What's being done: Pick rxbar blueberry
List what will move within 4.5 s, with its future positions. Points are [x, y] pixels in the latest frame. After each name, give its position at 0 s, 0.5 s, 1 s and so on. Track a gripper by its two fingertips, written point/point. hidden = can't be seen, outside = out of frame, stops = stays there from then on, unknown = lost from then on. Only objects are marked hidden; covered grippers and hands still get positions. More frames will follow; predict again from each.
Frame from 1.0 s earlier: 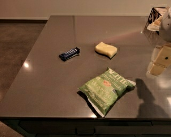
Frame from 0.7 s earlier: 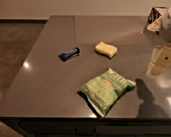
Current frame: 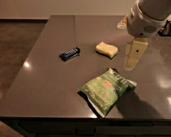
dark blue rxbar blueberry: [70, 54] [70, 54] [70, 54] [70, 54] [70, 54] [70, 54] [70, 54] [70, 54] [72, 52] [69, 48]
robot gripper: [128, 69]/[119, 26] [108, 65]/[96, 29] [94, 62]/[82, 31] [85, 60]/[73, 34] [80, 61]/[68, 37] [77, 63]/[65, 41] [74, 61]/[66, 46] [73, 57]/[69, 50] [72, 52]/[71, 50] [70, 48]/[69, 45]

